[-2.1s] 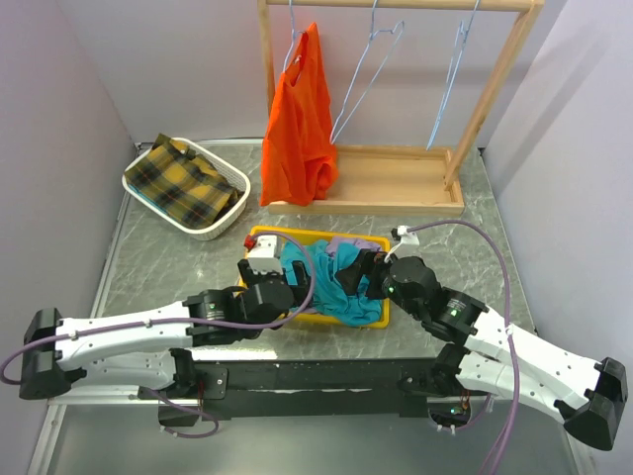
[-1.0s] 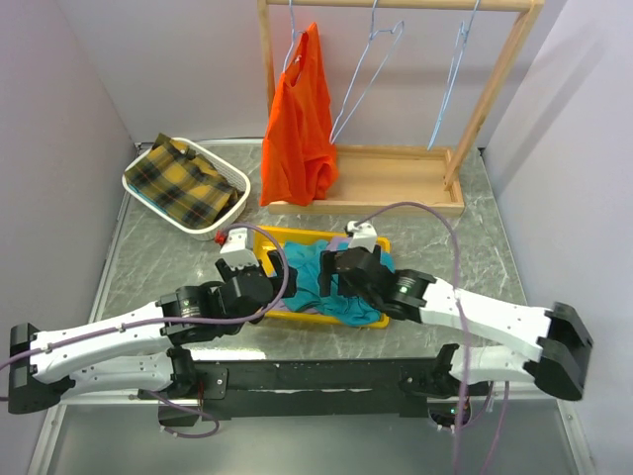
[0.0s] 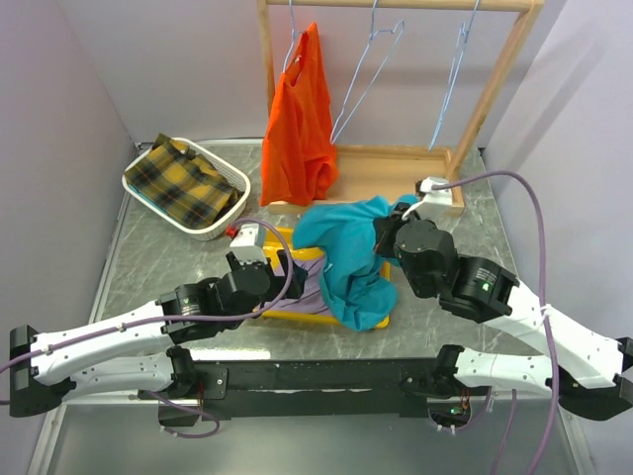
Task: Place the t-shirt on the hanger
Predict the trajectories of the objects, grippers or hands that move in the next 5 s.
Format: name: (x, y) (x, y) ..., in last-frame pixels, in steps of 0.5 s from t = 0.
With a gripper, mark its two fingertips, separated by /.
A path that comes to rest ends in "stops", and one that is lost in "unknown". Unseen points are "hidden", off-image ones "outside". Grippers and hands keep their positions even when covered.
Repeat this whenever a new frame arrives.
teal t-shirt: (353, 253) (413, 248) (478, 244) (491, 252) (483, 258) (464, 250) (450, 253) (426, 252) (388, 251) (355, 247) (365, 259)
yellow tray: (316, 277) (316, 277) (316, 277) (315, 277) (304, 278) (269, 280) (236, 282) (202, 281) (187, 280) (178, 279) (178, 279)
lavender garment: (324, 282) (324, 282) (324, 282) (323, 282) (313, 282) (278, 282) (247, 283) (214, 282) (201, 282) (192, 282) (192, 282)
robot's left gripper: (271, 271)/(305, 271) (316, 273)/(347, 279) (395, 257)/(424, 271) (393, 254)/(416, 277) (385, 262)/(405, 287) (355, 271)/(377, 294) (326, 288)/(352, 307) (290, 291)/(319, 302) (270, 287)/(300, 292) (279, 257)/(309, 261) (289, 288)/(316, 293)
robot's right gripper: (378, 219)/(378, 219) (472, 195)/(472, 195) (521, 201)/(521, 201) (516, 209)/(516, 209) (500, 210)/(500, 210) (490, 211)/(490, 211) (477, 213)/(477, 213) (451, 212)/(451, 212) (411, 212)/(411, 212) (374, 209)/(374, 209) (393, 237)/(393, 237)

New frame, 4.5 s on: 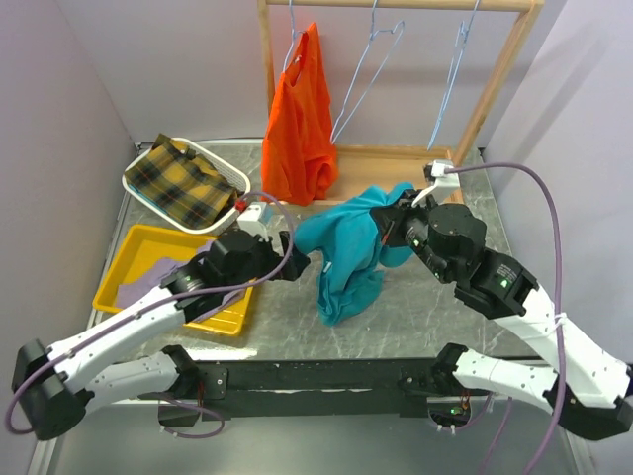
teal t-shirt: (353, 246) (365, 260) (378, 274) (350, 256) (324, 244) (311, 265) (299, 285) (299, 287) (299, 287) (306, 273) (329, 232)
robot's left gripper: (278, 256)/(308, 260) (292, 293)/(319, 298) (313, 306)/(333, 309) (315, 234)/(315, 234) (311, 185)/(311, 185) (307, 257)/(307, 257) (277, 336)/(277, 336) (275, 349)/(275, 349) (274, 341)/(274, 341) (267, 299)/(267, 299) (281, 177)/(281, 177)
robot's right gripper: (374, 209)/(374, 209) (394, 238)/(394, 238) (399, 244)/(399, 244) (403, 242)/(403, 242) (372, 255)/(387, 264) (341, 249)/(358, 252) (315, 279)/(333, 275) (278, 289)/(294, 280) (281, 283)/(281, 283) (327, 253)/(327, 253) (406, 179)/(406, 179)

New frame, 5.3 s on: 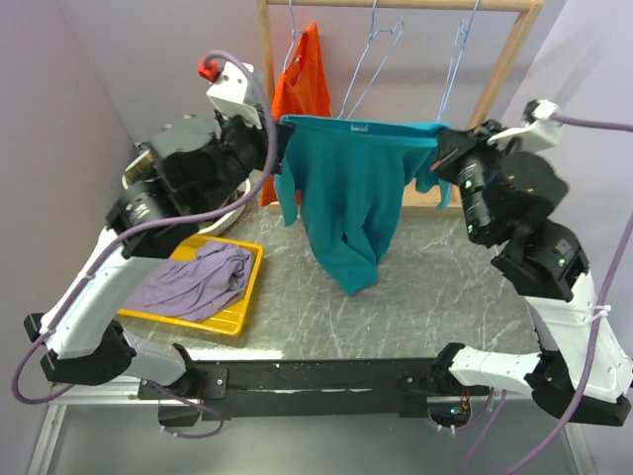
teal t-shirt: (354, 189) (346, 228) (338, 268) (340, 280) stops
robot's left gripper: (292, 126)/(292, 126) (308, 180)/(308, 180) (308, 279)/(314, 281) (307, 268)/(327, 275) (303, 258)/(327, 267) (304, 256)/(324, 264) stops
robot's right gripper: (445, 129)/(445, 129) (418, 169)/(418, 169) (378, 252)/(388, 254) (376, 226)/(396, 229) (404, 144)/(435, 153) (442, 113)/(471, 124) (437, 99)/(460, 108) (437, 130)/(450, 135) (451, 120)/(461, 124) (451, 113)/(459, 116) (458, 109)/(458, 109)

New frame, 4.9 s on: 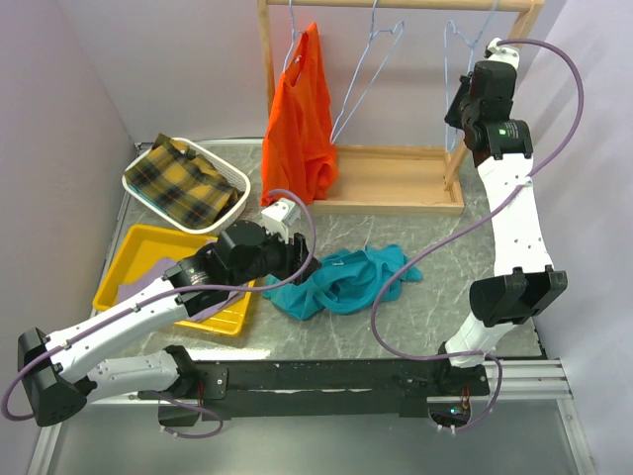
light blue wire hanger: (463, 70) (465, 69) (464, 70) (454, 86) (406, 175) (383, 237) (392, 266) (382, 284) (373, 287) (368, 288) (361, 290)
robot's left gripper: (304, 255)/(320, 264) (304, 255)/(320, 264) (304, 255)/(320, 264) (303, 254)/(322, 265) (302, 269)/(318, 275) (306, 275)/(321, 277) (310, 273)/(311, 274) (304, 256)/(304, 256) (303, 252)/(303, 252) (303, 248)/(304, 248) (300, 244)/(300, 244)
robot's right gripper: (458, 109)/(458, 109) (456, 110)/(456, 110) (458, 100)/(458, 100) (459, 119)/(459, 119) (412, 214)/(412, 214) (398, 279)/(398, 279) (413, 301)/(413, 301) (411, 317)/(411, 317) (403, 322)/(403, 322) (407, 310)/(407, 310) (396, 323)/(396, 323)

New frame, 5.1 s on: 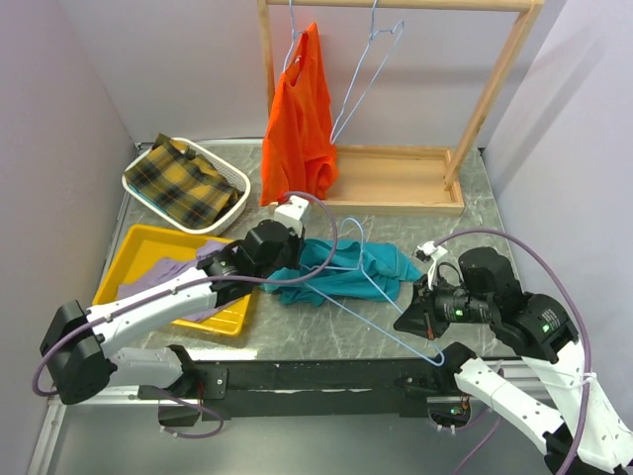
teal t-shirt: (340, 271) (336, 272) (317, 267) (300, 264) (300, 268) (299, 271) stops
light blue wire hanger: (359, 291) (343, 279) (320, 270) (302, 266) (294, 269) (291, 271) (295, 276) stops
robot's left gripper: (304, 243)/(304, 243) (316, 243)/(317, 243) (316, 248)/(318, 250) (289, 244)/(305, 256) (292, 238)/(314, 252) (301, 235)/(311, 240) (302, 241)/(302, 241) stops
robot's right gripper: (394, 324)/(394, 324) (376, 308)/(376, 308) (353, 298)/(353, 298) (333, 294)/(333, 294) (326, 296)/(326, 296) (323, 297)/(323, 297) (326, 287)/(334, 278) (346, 266)/(357, 263) (322, 289)/(333, 284) (317, 295)/(330, 288) (319, 293)/(325, 290)

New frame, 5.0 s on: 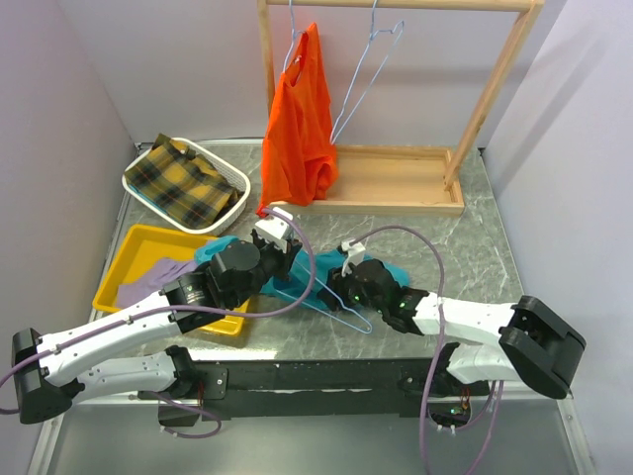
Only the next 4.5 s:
teal t-shirt: (301, 274) (294, 274) (292, 273) (292, 273) (303, 271) (305, 262) (307, 262) (311, 265) (320, 269) (325, 277)
light blue wire hanger: (297, 279) (290, 269) (283, 262) (278, 260) (279, 255) (277, 238) (286, 238) (288, 240) (292, 235) (299, 241)
robot's left gripper: (300, 242)/(300, 243) (290, 233)/(291, 233) (271, 223)/(272, 223) (264, 226)/(264, 226) (266, 224)/(266, 224) (274, 201)/(274, 201) (291, 200)/(291, 200) (295, 198)/(296, 198) (315, 181)/(316, 181) (337, 198)/(337, 199)
robot's right gripper: (318, 294)/(326, 290) (337, 278)/(337, 278) (357, 282)/(357, 282) (365, 279)/(365, 279) (363, 256)/(363, 256) (353, 225)/(353, 225) (326, 228)/(326, 228) (352, 220)/(364, 216) (367, 245)/(381, 232) (361, 275)/(371, 261)

